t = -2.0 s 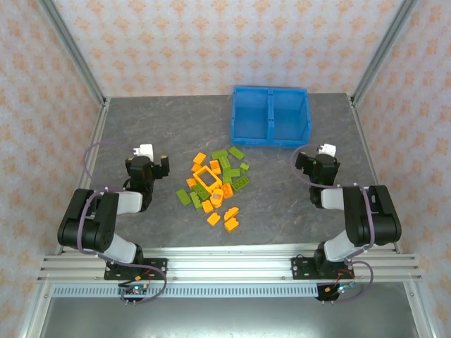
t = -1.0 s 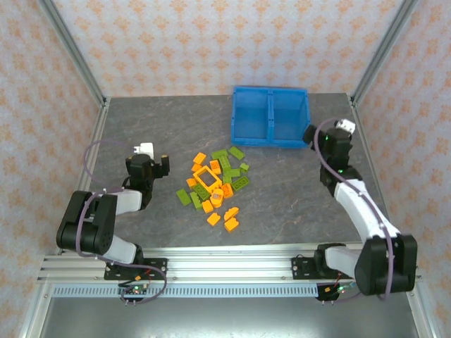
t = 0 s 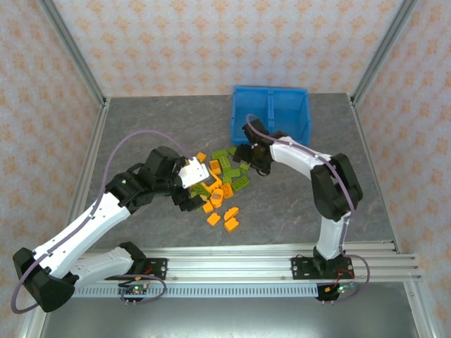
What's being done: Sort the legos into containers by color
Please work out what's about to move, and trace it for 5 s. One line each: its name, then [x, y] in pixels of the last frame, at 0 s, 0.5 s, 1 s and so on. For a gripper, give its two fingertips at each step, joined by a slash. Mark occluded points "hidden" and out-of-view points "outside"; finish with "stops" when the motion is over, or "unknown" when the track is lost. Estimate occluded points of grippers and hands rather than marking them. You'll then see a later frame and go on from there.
small green brick: [245, 168] hidden hidden hidden hidden [285, 135] [286, 135] [286, 135] [286, 135] hidden hidden
long green studded brick: [240, 183] [240, 183] [240, 183] [240, 183] [240, 183] [240, 183] [241, 184] [242, 184] [243, 185] [256, 163] [271, 133]
robot's left gripper: [193, 170]/[205, 196] [187, 173]/[199, 200] [189, 171]/[201, 198] [187, 163]/[203, 190] [187, 161]/[204, 188] [188, 163]/[204, 189] [185, 161]/[201, 186] stops
robot's right gripper: [239, 160]/[258, 168] [243, 168]/[252, 171] [251, 154]/[258, 156] [290, 108]/[297, 111] [281, 121]/[289, 124] [283, 120]/[294, 126] [243, 176]/[262, 181] [231, 181]/[251, 187] [235, 181]/[247, 185] [252, 180]/[259, 183] [279, 115]/[286, 118]

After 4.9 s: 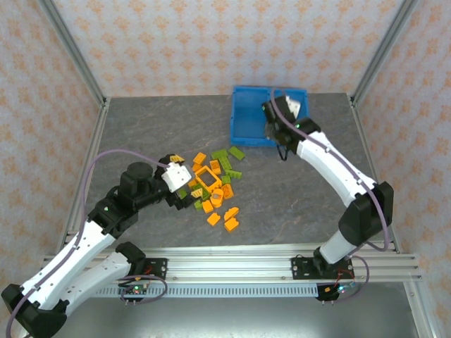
long green studded brick: [271, 133] hidden [287, 128] stops
orange window frame brick: [208, 179] [208, 179] [208, 179] [208, 179] [208, 179] [207, 180] [205, 181] [228, 138] [248, 111] [251, 119] [249, 119]
robot's left gripper: [184, 162]/[201, 188] [179, 161]/[197, 186] [179, 161]/[197, 184] [174, 139]/[200, 147] [180, 164]/[200, 161] [189, 179]/[199, 176] [194, 178]/[197, 177] [211, 132]/[213, 132] [240, 103]/[242, 103] [241, 102]/[250, 103] [213, 98]/[224, 99]
robot's right gripper: [274, 128]/[281, 131] [286, 110]/[293, 112] [281, 113]/[293, 118] [278, 141]/[295, 147] [268, 153]/[289, 162] [237, 166]/[256, 168] [237, 167]/[256, 168] [255, 153]/[276, 157] [272, 156]/[294, 161] [276, 160]/[299, 165] [260, 166]/[283, 170]

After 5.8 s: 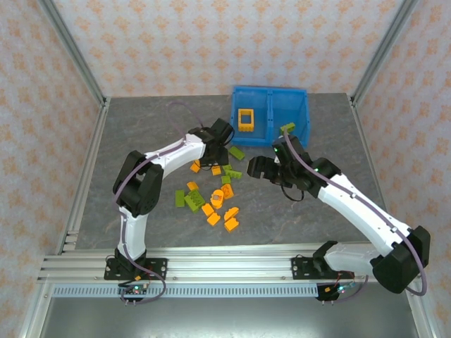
orange brick with black stripes: [215, 167] [215, 168] [216, 168] hidden hidden hidden hidden [256, 132] stops
robot's left gripper: [209, 162]/[222, 161] [209, 165]/[223, 164] [211, 165]/[221, 164] [203, 173]/[214, 172] [209, 156]/[216, 155] [243, 101]/[250, 100] [244, 117]/[253, 117] [246, 97]/[257, 96] [174, 110]/[195, 118] [165, 172]/[183, 198] [174, 176]/[189, 203]
robot's right gripper: [252, 169]/[273, 175] [254, 170]/[276, 176] [255, 170]/[277, 177] [254, 171]/[276, 177] [256, 167]/[278, 174] [267, 160]/[288, 168] [268, 163]/[289, 171] [268, 163]/[289, 171] [237, 176]/[258, 170] [233, 180]/[243, 171] [241, 178]/[242, 177]

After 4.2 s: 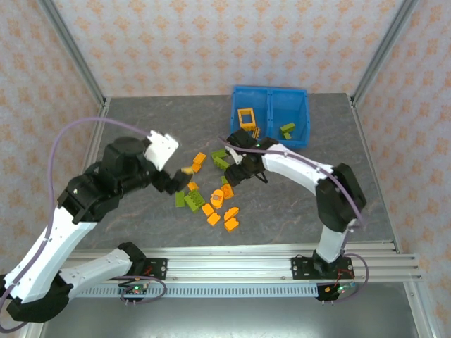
long green brick: hidden hidden hidden [282, 121] hidden hidden hidden [278, 132] stops
robot's left gripper: [166, 147]/[190, 167] [168, 176]/[184, 203] [180, 171]/[195, 199] [184, 156]/[203, 182] [180, 153]/[202, 172] [192, 160]/[216, 171] [207, 185]/[227, 189] [210, 196]/[223, 199] [216, 180]/[226, 182] [247, 112]/[257, 113] [243, 117]/[253, 119]
robot's right gripper: [233, 179]/[250, 169] [236, 179]/[241, 175] [245, 170]/[247, 169] [288, 124]/[290, 124] [284, 124]/[288, 126] [284, 122]/[293, 126] [271, 149]/[290, 158] [256, 170]/[276, 177] [255, 177]/[274, 184] [264, 171]/[282, 178] [266, 170]/[284, 177]

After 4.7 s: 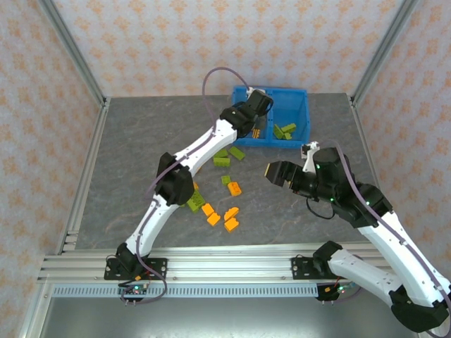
square orange brick: [234, 189] [234, 189] [234, 189] [234, 189] [234, 189] hidden hidden [244, 123] [240, 122] stops
robot's left gripper: [249, 114]/[258, 115] [243, 116]/[257, 118] [226, 95]/[244, 98] [180, 154]/[201, 176] [191, 180]/[202, 208] [192, 179]/[203, 207] [188, 169]/[204, 196] [185, 166]/[203, 191] [189, 153]/[213, 166] [208, 171]/[230, 170] [218, 181]/[230, 178]
robot's right gripper: [268, 170]/[286, 177] [265, 170]/[284, 177] [257, 176]/[277, 181] [229, 190]/[248, 187] [232, 195]/[242, 192] [234, 185]/[241, 183] [249, 122]/[257, 123] [242, 117]/[251, 118] [242, 116]/[256, 118] [266, 157]/[285, 162] [265, 180]/[285, 186]

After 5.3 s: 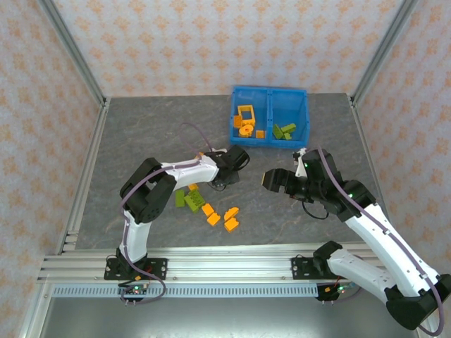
narrow curved orange brick: [231, 213] [231, 213] [231, 213] [231, 213] [231, 213] [231, 213] [231, 213] [237, 200] [244, 181] hidden [247, 125]
robot's left gripper: [222, 179]/[228, 178] [263, 122]/[270, 122] [284, 120]/[290, 121] [282, 123]/[296, 127] [245, 97]/[267, 110] [193, 173]/[206, 202] [193, 194]/[198, 225] [198, 192]/[204, 223] [200, 180]/[209, 210] [189, 171]/[205, 197] [183, 170]/[207, 186]
robot's right gripper: [265, 180]/[285, 186] [282, 172]/[301, 180] [288, 173]/[308, 182] [289, 174]/[309, 183] [276, 182]/[297, 188] [235, 207]/[257, 209] [223, 212]/[241, 216] [231, 206]/[236, 208] [250, 140]/[255, 142] [248, 112]/[252, 114] [244, 113]/[255, 116]

